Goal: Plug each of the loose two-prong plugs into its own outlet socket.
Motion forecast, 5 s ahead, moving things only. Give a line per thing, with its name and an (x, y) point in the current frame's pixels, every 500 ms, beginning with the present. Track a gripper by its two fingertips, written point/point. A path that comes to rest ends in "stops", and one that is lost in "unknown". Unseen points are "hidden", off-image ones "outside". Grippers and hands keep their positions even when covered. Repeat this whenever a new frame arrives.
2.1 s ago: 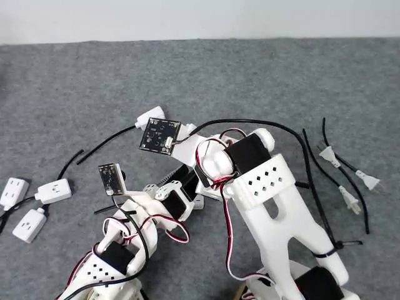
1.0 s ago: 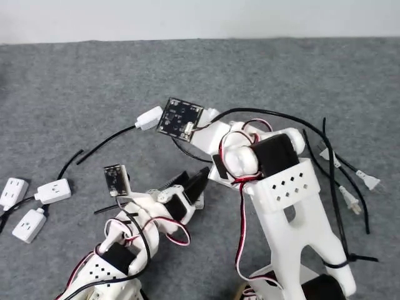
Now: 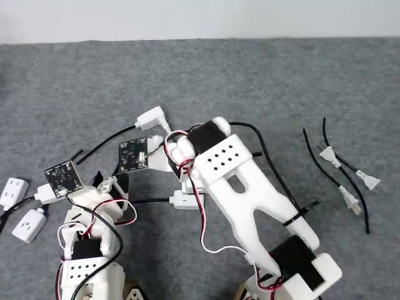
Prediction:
white two-prong plug with black cord: (203, 174) (201, 181) (200, 183) (203, 186) (207, 190) (208, 192) (204, 193) (203, 195) (203, 195) (208, 161) (227, 119)
left gripper: (99, 171)/(122, 161) (105, 170)/(127, 162) (105, 170)/(127, 162) (105, 170)/(127, 162) (105, 170)/(127, 162) (105, 170)/(127, 162) (103, 171)/(125, 162) (90, 173)/(111, 162) (78, 176)/(98, 163) (81, 175)/(102, 162) (84, 174)/(106, 162)
right gripper: (197, 183)/(194, 169) (195, 189)/(193, 176) (194, 191)/(192, 178) (197, 195)/(195, 181) (200, 198)/(198, 184) (201, 200)/(200, 186) (198, 201)/(197, 187) (197, 204)/(195, 190) (197, 203)/(196, 189) (199, 167)/(201, 153) (216, 124)/(222, 110)

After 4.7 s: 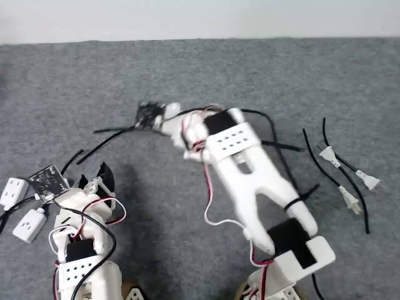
white two-prong plug with black cord: (211, 139) (238, 106) (240, 108) (243, 110) (246, 112) stops
left gripper: (82, 174)/(104, 162) (86, 173)/(107, 161) (88, 172)/(110, 161) (90, 171)/(112, 160) (92, 171)/(114, 160) (78, 176)/(99, 168) (64, 182)/(85, 176) (41, 186)/(64, 184) (40, 182)/(56, 193) (39, 178)/(50, 200) (43, 178)/(52, 198)
right gripper: (201, 144)/(204, 130) (227, 110)/(234, 97) (228, 116)/(235, 99) (228, 122)/(237, 101) (229, 127)/(239, 103) (237, 159)/(249, 138) (245, 190)/(259, 172) (251, 214)/(267, 200) stops

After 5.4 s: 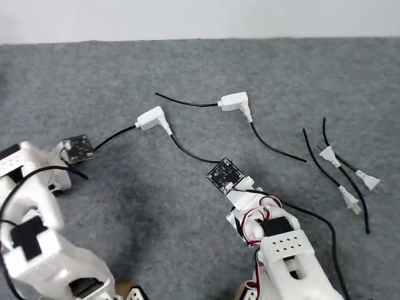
left gripper: (46, 179)/(53, 197) (86, 186)/(92, 206) (127, 194)/(130, 214) (168, 202)/(169, 223) (167, 201)/(170, 223) (167, 202)/(170, 223) (167, 202)/(169, 223) (174, 203)/(174, 225) (173, 192)/(174, 214) (168, 185)/(170, 207) (167, 186)/(170, 208)
right gripper: (251, 214)/(267, 200) (259, 211)/(276, 200) (266, 208)/(284, 199) (273, 205)/(292, 199) stops

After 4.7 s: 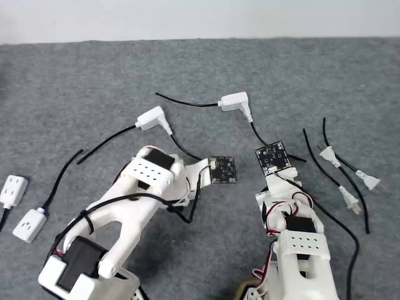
white outlet socket with black cord: hidden hidden (173, 200) (189, 210) stops
left gripper: (168, 186)/(170, 208) (167, 186)/(171, 208) (172, 188)/(175, 210) (187, 199)/(186, 222) (186, 195)/(189, 225) (179, 187)/(183, 217) (158, 187)/(177, 201) (149, 189)/(168, 198) (145, 189)/(164, 196) stops
right gripper: (271, 205)/(291, 199) (269, 205)/(289, 199) (269, 205)/(289, 199) (269, 205)/(289, 199) (271, 205)/(291, 199) (271, 205)/(291, 199) (277, 204)/(297, 198) (307, 201)/(330, 195) (333, 199)/(355, 192) (342, 200)/(361, 191) (340, 204)/(352, 195)

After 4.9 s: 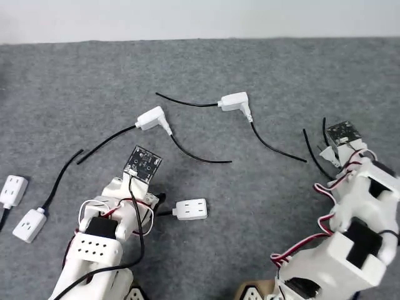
white two-prong plug with black cord: (349, 199) (333, 204) (287, 204) (259, 201) (254, 200) (250, 204) (250, 204) (250, 204) (250, 204) (249, 203) (246, 198)
right gripper: (343, 202)/(356, 194) (327, 208)/(339, 200) (281, 206)/(294, 202) (252, 201)/(266, 201) (250, 198)/(267, 201) (250, 206)/(270, 204) (253, 215)/(269, 206) (255, 224)/(267, 208) (255, 220)/(264, 203) (254, 216)/(260, 197) (247, 209)/(251, 191)

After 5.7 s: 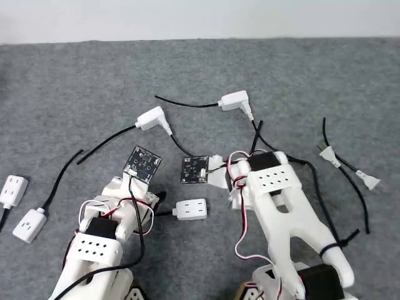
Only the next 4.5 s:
white two-prong plug with black cord: (241, 191) (240, 190) (239, 187) (240, 181) (241, 176) (241, 178) (240, 180) stops
right gripper: (238, 201)/(239, 182) (242, 198)/(236, 183) (244, 194)/(234, 180) (241, 187)/(236, 174) (240, 182)/(239, 168) (240, 184)/(239, 170) (239, 186)/(238, 172) stops

